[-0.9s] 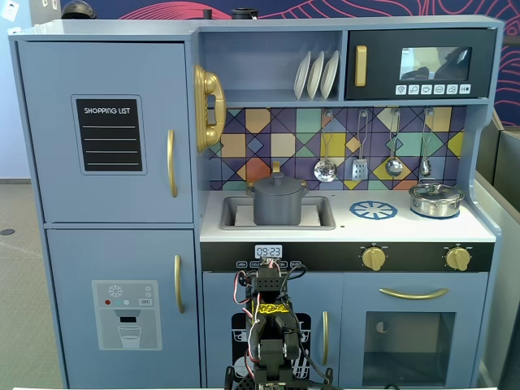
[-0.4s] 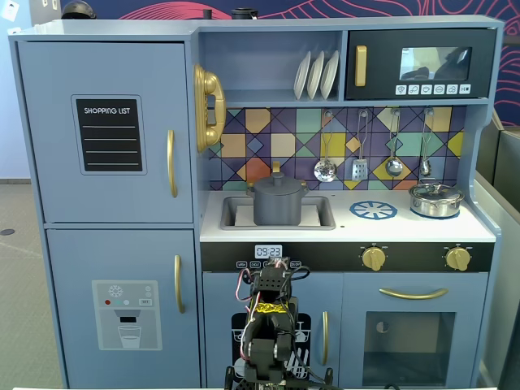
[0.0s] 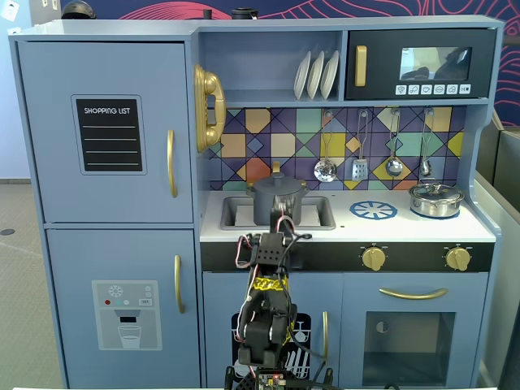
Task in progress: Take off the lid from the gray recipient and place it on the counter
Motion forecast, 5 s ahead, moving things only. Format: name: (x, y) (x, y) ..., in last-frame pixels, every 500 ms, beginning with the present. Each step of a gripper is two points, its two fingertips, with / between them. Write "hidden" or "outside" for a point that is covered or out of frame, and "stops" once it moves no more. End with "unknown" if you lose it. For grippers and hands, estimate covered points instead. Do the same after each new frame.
gray pot lid: (278, 184) (278, 184) (278, 184) (278, 184) (278, 184) (291, 171) (345, 192) (364, 213) (366, 218) stops
black robot gripper: (280, 243)/(287, 243) (271, 196)/(285, 196) (271, 187)/(286, 187) (272, 178)/(288, 178) (273, 176)/(282, 176) (286, 163)/(295, 163) (339, 183)/(348, 186) (359, 204)/(368, 207) (361, 209)/(371, 212) (361, 211)/(373, 214) (351, 195)/(366, 199)

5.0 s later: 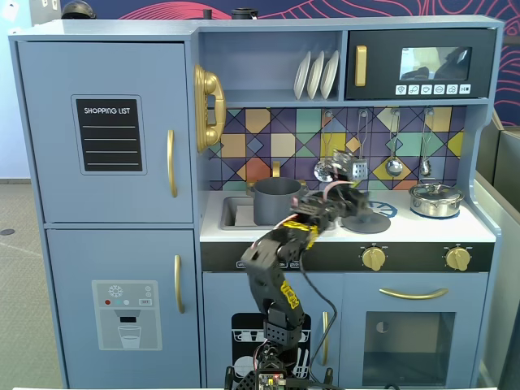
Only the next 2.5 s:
black robot gripper: (351, 195)/(366, 199) (286, 234)/(297, 236) (274, 275)/(279, 275) (272, 279)/(277, 279) (270, 283)/(275, 283) (268, 286)/(273, 286)

